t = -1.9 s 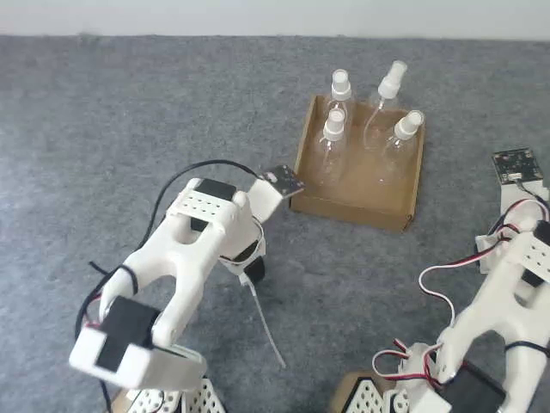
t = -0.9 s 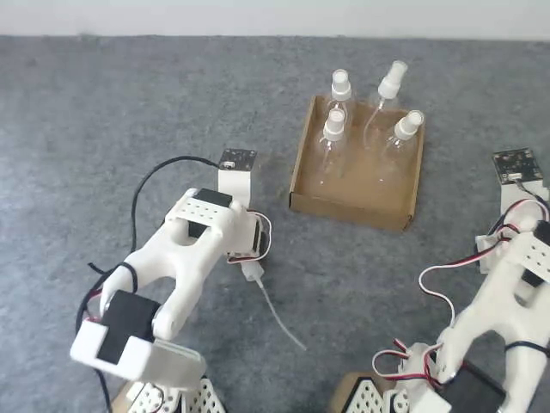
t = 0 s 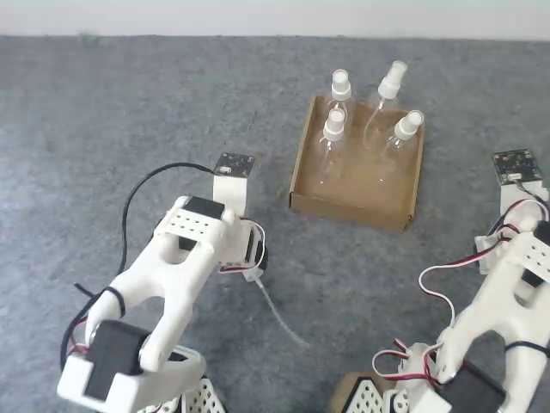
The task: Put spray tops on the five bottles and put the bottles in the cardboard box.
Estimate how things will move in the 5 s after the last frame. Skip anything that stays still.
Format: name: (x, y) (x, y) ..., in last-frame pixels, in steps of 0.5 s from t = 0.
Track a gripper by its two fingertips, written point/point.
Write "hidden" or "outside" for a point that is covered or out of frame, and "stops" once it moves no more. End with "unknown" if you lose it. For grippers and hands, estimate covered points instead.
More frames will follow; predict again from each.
white spray top with dip tube: (258, 280) (259, 277) (254, 270) (242, 263) (243, 262) (232, 262) (228, 254) (221, 254) stops
left gripper: (236, 260)/(263, 264) (242, 264)/(270, 272) (241, 258)/(265, 264) (229, 255)/(256, 265) (231, 238)/(260, 244) (230, 237)/(256, 243) (226, 228)/(250, 232) (219, 228)/(241, 232) (215, 231)/(237, 235) stops
right gripper: (483, 252)/(507, 250) (483, 252)/(507, 250) (483, 252)/(507, 250) (483, 252)/(507, 250) (483, 252)/(507, 250) (483, 252)/(507, 250) (477, 263)/(509, 258) (473, 270)/(510, 264) (474, 265)/(512, 260) (476, 256)/(514, 252) (476, 254)/(513, 249)

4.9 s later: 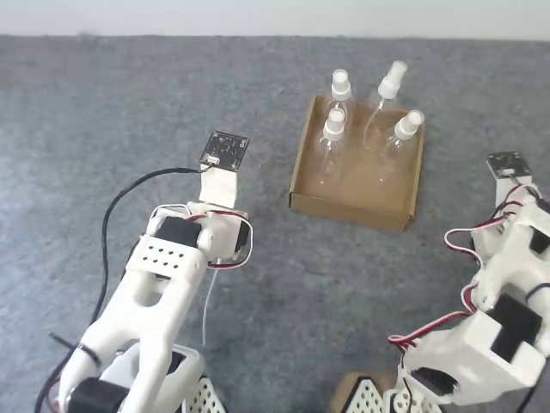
white spray top with dip tube: (219, 258) (219, 258) (219, 258) (208, 239) (183, 191) (152, 141) (140, 129) (143, 120) (204, 165) (233, 193) (235, 196)
clear plastic bottle: hidden hidden hidden hidden hidden (266, 224) (230, 236) (226, 232) (228, 234) (247, 222) (249, 225)
left gripper: (216, 231)/(237, 236) (216, 231)/(237, 236) (216, 231)/(237, 236) (202, 208)/(224, 211) (169, 147)/(194, 146) (126, 86)/(155, 82) (110, 80)/(138, 75) (113, 74)/(141, 70) (187, 121)/(211, 120) (220, 154)/(243, 156) (223, 158)/(246, 162)
right gripper: (475, 255)/(512, 250) (480, 250)/(514, 243) (483, 250)/(516, 240) (447, 222)/(481, 208) (355, 208)/(389, 188) (250, 236)/(281, 210) (214, 248)/(241, 215) (208, 244)/(235, 208) (209, 248)/(235, 211) (229, 237)/(253, 197) (230, 240)/(255, 201)

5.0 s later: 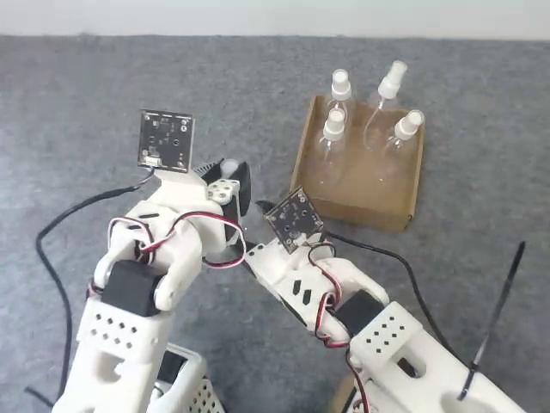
white spray top with dip tube: (235, 196) (242, 194) (242, 191) (242, 194) (242, 194) (262, 162) (279, 88) (241, 126) (278, 147) (381, 116) (381, 124)
clear plastic bottle: (249, 225) (252, 224) (248, 224) (248, 225) (248, 225) (268, 197) (283, 131) (251, 165) (273, 174) (370, 142) (370, 150)
left gripper: (223, 158)/(246, 162) (225, 159)/(260, 163) (190, 138)/(229, 139) (197, 154)/(233, 157) (191, 161)/(227, 162) (182, 181)/(220, 184) (218, 193)/(269, 207) (223, 192)/(282, 216) stops
right gripper: (230, 240)/(255, 201) (232, 235)/(259, 199) (227, 226)/(258, 199) (229, 227)/(260, 201) (229, 227)/(260, 202) (246, 197)/(283, 174) (257, 127)/(301, 110) (225, 168)/(266, 146) (247, 174)/(292, 153) (351, 135)/(393, 130) (352, 143)/(390, 140)

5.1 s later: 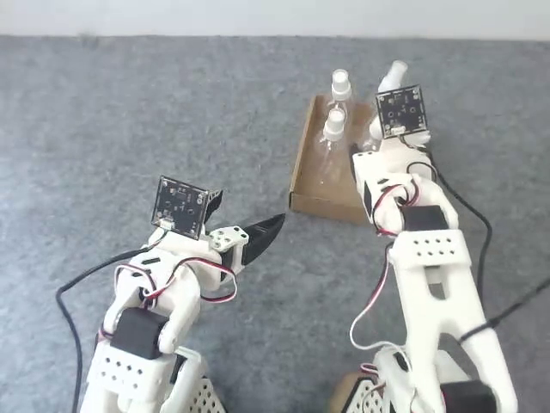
white spray top with dip tube: (381, 126) (380, 132) (378, 137) (378, 138) (379, 140) (379, 140) (380, 139) (381, 137) (382, 135) (378, 142) (373, 148)
clear plastic bottle: (370, 151) (368, 157) (366, 162) (366, 163) (366, 164) (367, 165) (368, 164) (368, 163) (369, 161) (365, 167) (361, 173)
right gripper: (352, 145)/(389, 142) (351, 151)/(387, 149) (348, 156)/(385, 153) (348, 157)/(385, 154) (348, 157)/(387, 154) (348, 157)/(390, 154) (349, 155)/(393, 152) (350, 152)/(394, 150) (352, 149)/(395, 148) (347, 156)/(390, 153) (342, 163)/(386, 158)

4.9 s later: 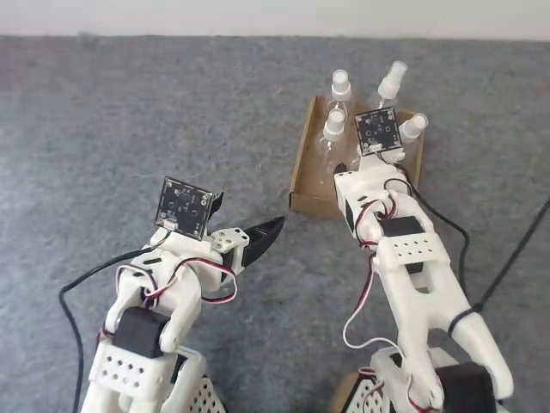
white spray top with dip tube: (373, 148) (374, 148) (376, 150) (372, 159) (373, 157) (372, 159) stops
clear plastic bottle: (361, 173) (362, 173) (363, 175) (360, 184) stops
left gripper: (223, 192)/(285, 216) (223, 192)/(285, 216) (223, 192)/(285, 216) (223, 192)/(285, 216) (223, 192)/(285, 216) (195, 192)/(258, 207) (166, 192)/(231, 199) (142, 196)/(201, 195) (139, 213)/(164, 212) (143, 232)/(154, 230) (152, 252)/(162, 253)
right gripper: (341, 163)/(385, 158) (345, 162)/(390, 159) (345, 165)/(400, 161) (342, 171)/(398, 164) (345, 163)/(397, 157) (358, 176)/(409, 171) (372, 188)/(420, 185) (381, 206)/(425, 203) (376, 248)/(401, 240) (371, 278)/(385, 268) (370, 288)/(382, 279)

